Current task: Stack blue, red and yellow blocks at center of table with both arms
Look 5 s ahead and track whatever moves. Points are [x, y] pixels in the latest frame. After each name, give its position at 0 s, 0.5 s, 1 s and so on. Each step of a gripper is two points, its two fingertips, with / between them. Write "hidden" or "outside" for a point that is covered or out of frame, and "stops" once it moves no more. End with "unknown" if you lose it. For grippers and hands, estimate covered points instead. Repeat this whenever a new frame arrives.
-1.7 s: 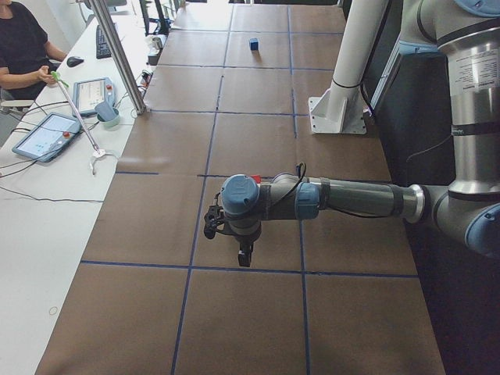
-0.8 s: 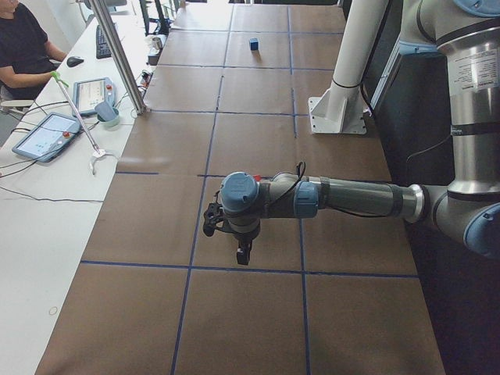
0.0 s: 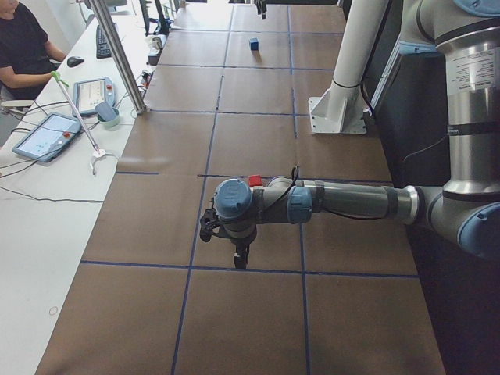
blue block: [254, 45] [254, 45] [254, 45] [254, 45] [253, 45] [251, 48] [249, 73] [249, 89] [249, 105] [248, 110] [248, 111]
robot's left gripper: [246, 262]/[250, 234] [241, 258]/[246, 231] [240, 255]/[246, 228] [239, 252]/[245, 225] [239, 252]/[245, 224] [238, 251]/[244, 224] [234, 249]/[242, 222] [232, 245]/[240, 219] stops
robot's right gripper: [265, 17]/[260, 13] [262, 33]/[257, 27] [256, 40]/[252, 34] [256, 46]/[253, 39] [254, 47]/[252, 43] [250, 57]/[248, 54] [250, 84]/[250, 80] [249, 109]/[250, 104] [247, 114]/[249, 108] stops

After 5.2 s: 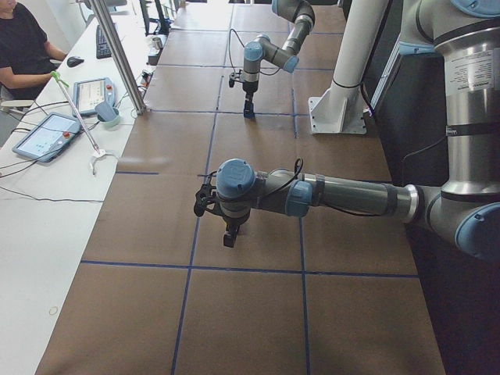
red block: hidden hidden hidden [255, 184] [255, 184] [254, 176] [252, 164] [252, 135] [249, 114] [245, 102] [246, 102]
robot's left gripper: [233, 241]/[240, 214] [236, 215]/[244, 193] [244, 199]/[246, 179] [254, 187]/[250, 169] [259, 190]/[254, 173] [259, 191]/[256, 177] [259, 181]/[257, 171] [255, 136]/[255, 128] [251, 113]/[252, 105] [248, 107]/[249, 100] [249, 107]/[249, 100]
robot's right gripper: [248, 114]/[250, 106] [246, 105]/[247, 95] [244, 80]/[245, 73] [243, 70]/[246, 64] [244, 70]/[246, 63] [243, 70]/[246, 63] [241, 67]/[244, 61] [236, 55]/[239, 49] [236, 43]/[238, 36] stops

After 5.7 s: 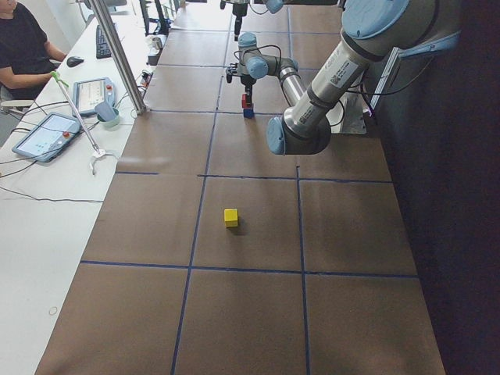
robot's left gripper: [250, 106]/[250, 99] [250, 106]/[250, 99] [251, 103]/[251, 90] [247, 109]/[249, 95] [235, 152]/[241, 137] [233, 210]/[238, 191] [233, 227]/[235, 206] [232, 224]/[231, 204] stops

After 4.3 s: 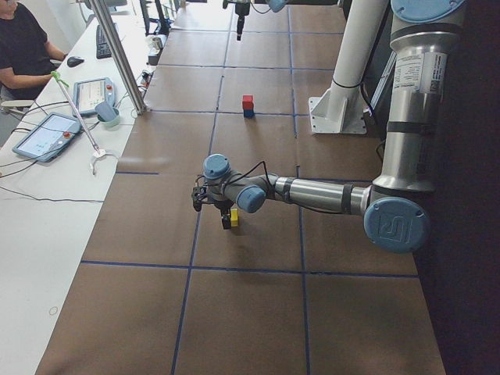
yellow block: [231, 218] [231, 218] [232, 208] [234, 179] [235, 149] [239, 122] [245, 98] [247, 91] stops
robot's left gripper: [230, 227]/[228, 207] [230, 227]/[229, 207] [233, 228]/[232, 208] [233, 215]/[233, 203] [235, 149]/[235, 139] [253, 103]/[253, 95] [250, 94]/[250, 86] [249, 97]/[250, 89] [249, 97]/[249, 89] [249, 96]/[249, 89] [249, 93]/[249, 81]

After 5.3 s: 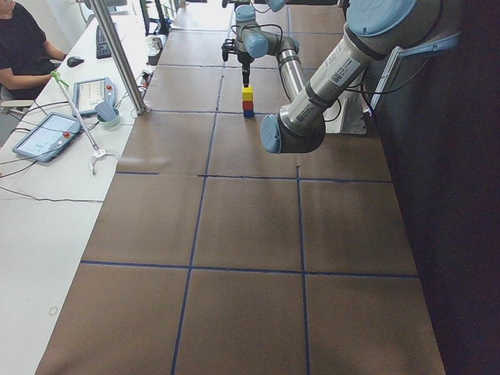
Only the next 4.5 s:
robot's left gripper: [246, 87]/[246, 74] [242, 104]/[245, 89] [225, 148]/[234, 132] [209, 203]/[222, 182] [206, 239]/[216, 213] [226, 262]/[234, 234] [238, 267]/[241, 238] [234, 275]/[238, 247] [233, 273]/[238, 244] [236, 266]/[240, 237]
robot's right gripper: [238, 39]/[240, 32] [236, 25]/[237, 18] [244, 6]/outside [255, 3]/outside [259, 6]/outside [263, 4]/outside [265, 0]/outside stops

